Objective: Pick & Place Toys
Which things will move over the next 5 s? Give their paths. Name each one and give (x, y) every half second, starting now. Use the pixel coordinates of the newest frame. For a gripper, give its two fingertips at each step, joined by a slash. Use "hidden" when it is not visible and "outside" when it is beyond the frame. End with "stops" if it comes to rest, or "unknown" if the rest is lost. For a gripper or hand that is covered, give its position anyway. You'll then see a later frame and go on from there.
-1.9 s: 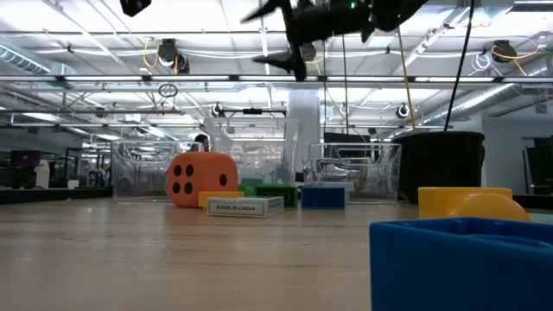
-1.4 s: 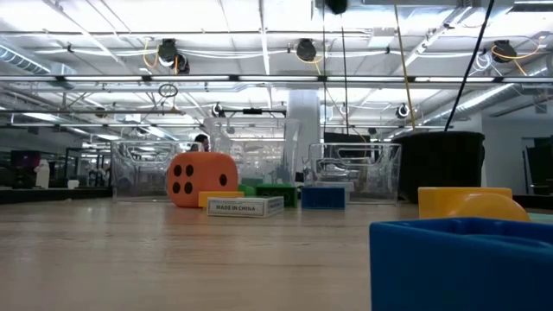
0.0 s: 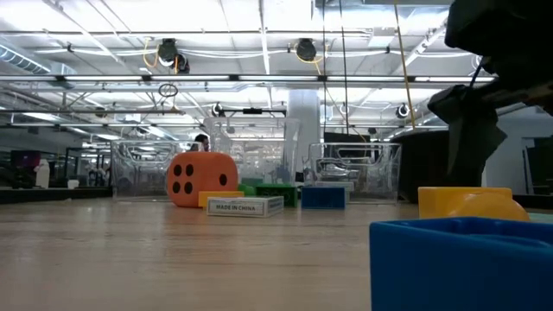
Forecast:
robot's right gripper: (538, 172)/(450, 178) (540, 201)/(448, 196) (535, 242)/(452, 226) (449, 192)/(430, 193) outside outside outside outside outside outside outside

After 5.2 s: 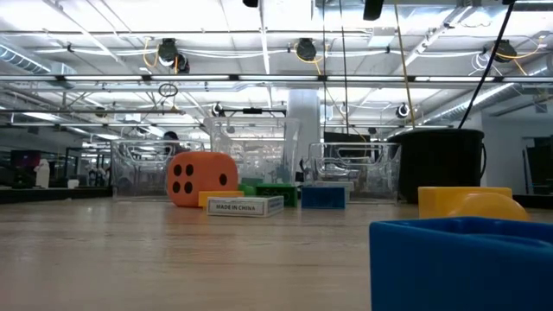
pale mint-green toy: hidden hidden hidden hidden hidden (260, 155) (265, 164) (271, 174) stops
robot's left gripper: outside outside outside (268, 30)/(272, 22) (267, 113)/(272, 108) (271, 158)/(276, 155) (276, 161)/(282, 159) (273, 147)/(283, 141) (282, 45)/(289, 29) (283, 11)/outside outside
robot's right gripper: outside outside outside outside/(316, 12) (310, 17)/(319, 47) (327, 47)/(338, 70) (333, 53)/(343, 76) (332, 53)/(343, 77) (330, 50)/(339, 74) (335, 37)/(334, 65) (350, 6)/(339, 45)

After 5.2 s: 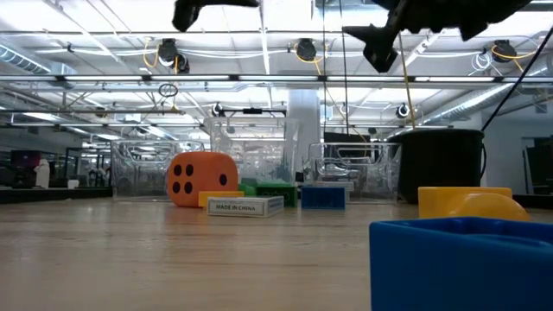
robot's left gripper: (260, 0)/outside outside outside outside outside outside outside outside outside outside outside
robot's right gripper: outside/(343, 26) outside/(353, 48) (320, 132)/(339, 139) (336, 182)/(360, 179) (337, 185)/(359, 181) (338, 186)/(349, 185) (339, 188)/(340, 188) (337, 184)/(337, 184) (329, 144)/(332, 145) (311, 157)/(327, 163) (302, 167)/(318, 174)

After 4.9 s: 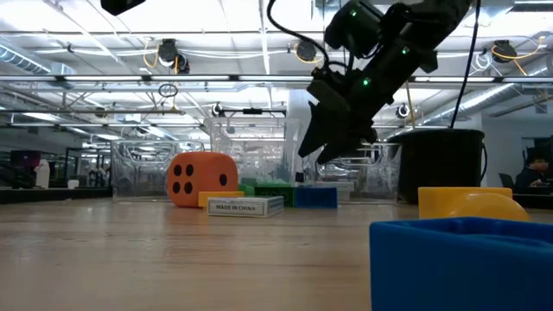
robot's left gripper: outside outside outside outside outside outside outside outside (209, 7)/outside (212, 12)/outside (212, 11)/outside
robot's right gripper: (301, 157)/(319, 163) (300, 181)/(316, 190) (304, 171)/(315, 179) (304, 170)/(321, 174) (305, 190)/(321, 193) (308, 180)/(320, 186) (298, 111)/(302, 121) (315, 91)/(312, 110) (327, 111)/(320, 137) (331, 164)/(321, 172) (329, 193)/(322, 193)

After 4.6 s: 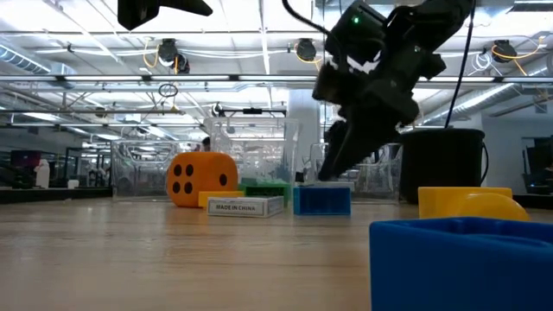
small blue block: (321, 200) (319, 200) (309, 200) (301, 168) (298, 82) (293, 43) stops
robot's left gripper: (212, 12)/outside (212, 11)/outside (212, 11)/outside (212, 11)/outside (234, 26)/(245, 3) (260, 40)/(275, 8) (283, 65)/(300, 23) (288, 64)/(302, 27) (291, 49)/(298, 29) stops
robot's right gripper: (331, 173)/(321, 178) (322, 189)/(317, 190) (317, 195)/(314, 195) (310, 169)/(309, 170) (306, 71)/(303, 74) (302, 35)/(302, 36) (301, 31)/(300, 30) (304, 38)/(302, 36) (304, 39)/(302, 37) (303, 36)/(301, 35) (302, 34)/(301, 34)

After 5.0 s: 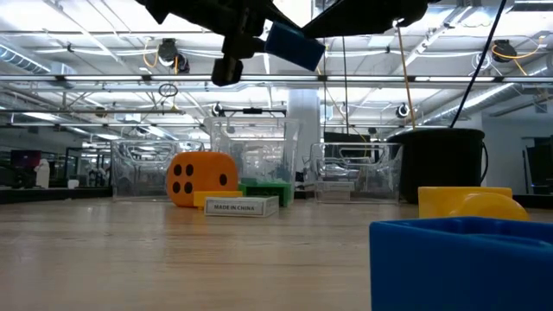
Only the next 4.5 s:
small blue block: (295, 47) (293, 54) (287, 48) (270, 74) (276, 119) (278, 142) (279, 162) (281, 170) stops
robot's left gripper: (293, 48)/(298, 31) (292, 54)/(297, 37) (286, 40)/(291, 29) (270, 64)/(277, 59) (276, 108)/(283, 105) (271, 140)/(279, 137) (279, 151)/(287, 148) (274, 153)/(290, 146) (287, 99)/(299, 85) outside
robot's right gripper: (302, 34)/(301, 34) (308, 28)/(311, 28) (331, 28)/(335, 30) (330, 49)/(333, 55) (343, 79)/(346, 84) (342, 79)/(347, 84) (343, 82)/(349, 87) (343, 82)/(349, 87) (343, 82)/(349, 87) (340, 72)/(343, 82)

